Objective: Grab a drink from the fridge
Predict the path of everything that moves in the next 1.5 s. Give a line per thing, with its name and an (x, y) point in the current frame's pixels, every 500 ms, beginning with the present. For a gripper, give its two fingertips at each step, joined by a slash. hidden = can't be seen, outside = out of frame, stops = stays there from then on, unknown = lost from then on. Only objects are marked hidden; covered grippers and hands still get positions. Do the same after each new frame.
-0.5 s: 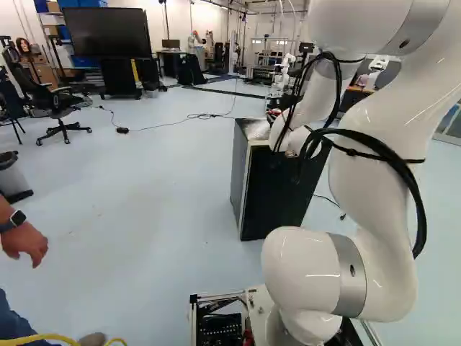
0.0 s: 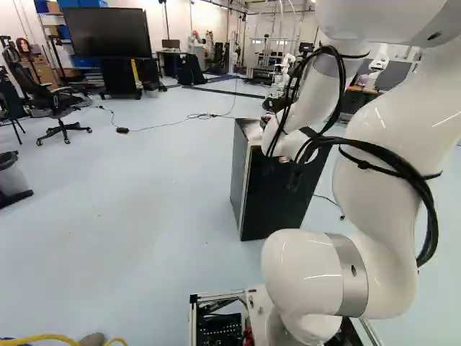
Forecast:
robot's right gripper: (263, 118)/(273, 118) (254, 130)/(265, 130) (249, 143)/(261, 143) (247, 152)/(259, 151)

